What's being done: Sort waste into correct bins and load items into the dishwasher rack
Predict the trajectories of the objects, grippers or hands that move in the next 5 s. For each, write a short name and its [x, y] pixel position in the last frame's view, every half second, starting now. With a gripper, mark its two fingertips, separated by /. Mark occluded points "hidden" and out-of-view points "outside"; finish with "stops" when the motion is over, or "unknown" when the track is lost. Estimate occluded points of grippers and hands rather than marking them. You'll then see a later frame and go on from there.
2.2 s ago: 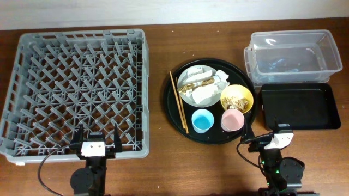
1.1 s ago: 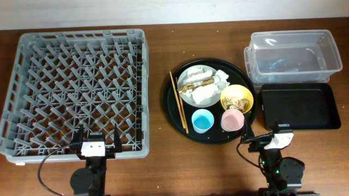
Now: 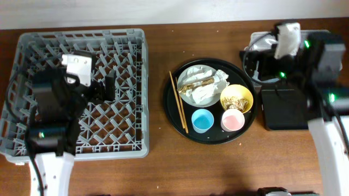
crumpled white napkin: [204, 85] [204, 85] [204, 87] [208, 88] [261, 61] [286, 67] stops
gold wrapper: [197, 85] [197, 85] [196, 85] [201, 91] [254, 59] [278, 58] stops
yellow bowl: [237, 99] [237, 99] [237, 99] [237, 99] [237, 99] [237, 99] [237, 99] [237, 99] [237, 99] [250, 95] [273, 89]
food scraps: [236, 103] [236, 103] [236, 103] [236, 103] [236, 103] [236, 103] [236, 103] [236, 102] [236, 102] [250, 98] [275, 92]
robot's left gripper: [81, 68]/[113, 74] [90, 71]/[118, 74] stops
robot's right gripper: [241, 54]/[271, 48] [186, 70]/[207, 57] [199, 74]/[218, 86] [206, 83]/[206, 83] [296, 32]/[296, 32] [275, 33]/[296, 46] [218, 94]/[232, 93] [217, 101]/[225, 98] [222, 98]/[226, 97] [225, 101]/[225, 101] [229, 72]/[230, 72]

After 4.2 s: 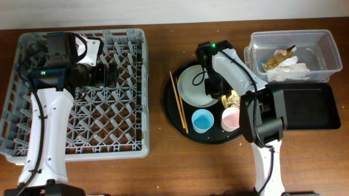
yellow bowl: [237, 99] [259, 93] [282, 86] [296, 87] [300, 88] [296, 83] [287, 74] [255, 89] [239, 97] stops
food scraps: [236, 102] [260, 96] [285, 90] [297, 98] [298, 109] stops
robot's right gripper: [221, 99]/[227, 98] [226, 95]/[226, 95] [272, 61]/[272, 61] [290, 82]/[291, 82] [300, 90]/[300, 90] [313, 90]/[312, 90] [297, 80]/[297, 80] [238, 87]/[239, 87] [219, 91]/[231, 90] [199, 100]/[214, 97] [207, 111]/[214, 110]

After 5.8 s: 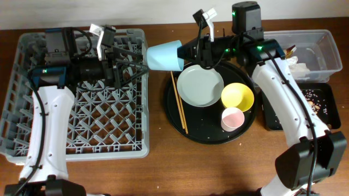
blue cup: [165, 57] [149, 64] [141, 62] [128, 91] [126, 103] [127, 108] stops
pink cup: [232, 119] [232, 119] [232, 119] [232, 119] [232, 119] [232, 119] [218, 108] [171, 65] [155, 57] [144, 64] [124, 86]
robot's left gripper: [141, 56]/[146, 68] [159, 62]/[157, 72] [153, 61]/[155, 66] [109, 100]/[124, 100] [116, 109]/[137, 109] [120, 73]/[144, 73] [128, 71]/[152, 73] [147, 48]/[146, 50] [166, 54]/[165, 57] [136, 59]/[149, 62] [120, 84]/[135, 86]
robot's right gripper: [175, 54]/[175, 54] [157, 60]/[157, 60] [169, 59]/[180, 55] [210, 65]/[230, 66] [211, 65]/[230, 67] [233, 113]/[251, 115] [234, 117]/[234, 117] [174, 53]/[174, 53] [164, 56]/[165, 54] [197, 58]/[214, 61] [205, 69]/[226, 72]

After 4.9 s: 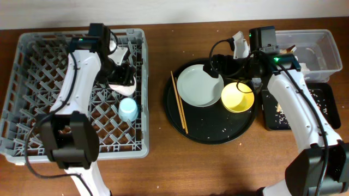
yellow bowl: [237, 97] [237, 97] [237, 97] [237, 97] [237, 97] [237, 97] [238, 98] [235, 93] [206, 57] hidden [109, 40]
robot's left gripper: [117, 82]/[133, 83] [115, 84]/[138, 87] [146, 57]/[171, 64] [151, 57]/[176, 63] [140, 55]/[165, 58] [152, 58]/[177, 63] [220, 89]/[234, 97] [225, 96]/[225, 97] [173, 46]/[173, 46] [95, 30]/[95, 30] [101, 38]/[101, 38]
robot's right gripper: [205, 69]/[225, 72] [206, 70]/[227, 74] [239, 92]/[258, 95] [224, 98]/[240, 98] [223, 99]/[235, 98] [237, 73]/[240, 74] [289, 71]/[306, 80] [289, 71]/[305, 81] stops

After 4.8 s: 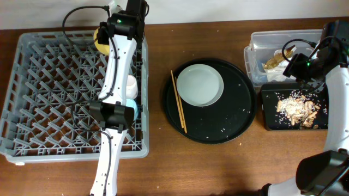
yellow bowl: [107, 40] [111, 41] [114, 42] [116, 45] [116, 45] [114, 45] [115, 43] [120, 48] [127, 55] [130, 57] [130, 57]
robot's left gripper: [100, 37]/[100, 37] [105, 38]/[105, 38] [108, 38]/[108, 38] [110, 43]/[110, 43] [109, 42]/[109, 42] [108, 41]/[108, 41] [108, 41]/[108, 41] [119, 42]/[119, 43] [133, 45]/[151, 57] [183, 67]/[200, 73] [178, 72]/[190, 77]

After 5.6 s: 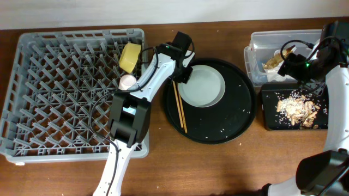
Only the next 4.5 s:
grey plate: [202, 86] [167, 69] [98, 39] [92, 45] [100, 55] stops
wooden chopstick: [177, 99] [177, 99] [177, 99] [177, 99] [177, 99] [177, 99] [177, 99] [164, 98] [142, 97] [120, 96]
wooden chopstick: [181, 105] [181, 105] [181, 105] [181, 105] [181, 105] [181, 105] [181, 105] [183, 105] [187, 105] [191, 105]
robot's left gripper: [182, 79]/[183, 80] [184, 45]/[184, 45] [70, 17]/[70, 17] [68, 35]/[68, 35] [77, 38]/[88, 42] [120, 30]/[150, 36] [176, 87]/[191, 89] [180, 92]/[180, 92] [171, 73]/[172, 73] [100, 76]/[119, 75]

